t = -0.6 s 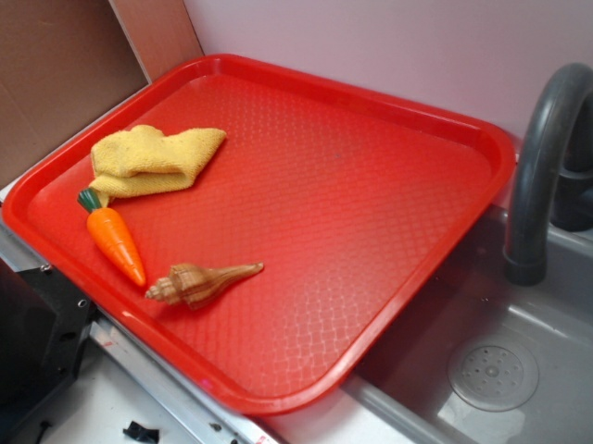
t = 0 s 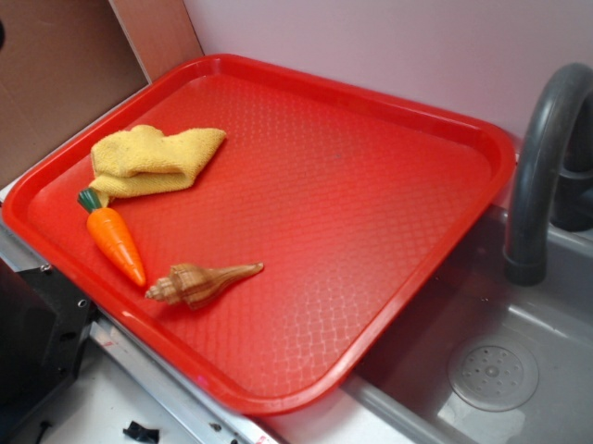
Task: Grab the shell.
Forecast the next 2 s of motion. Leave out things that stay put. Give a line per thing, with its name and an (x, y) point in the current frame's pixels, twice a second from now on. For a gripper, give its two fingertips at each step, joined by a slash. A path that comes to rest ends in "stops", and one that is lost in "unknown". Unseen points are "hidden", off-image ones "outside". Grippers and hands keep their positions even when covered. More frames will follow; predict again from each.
robot's right gripper: outside (38, 79)/(82, 97) (99, 141)/(136, 174) (145, 206)/(180, 253) (180, 251)/(209, 307)

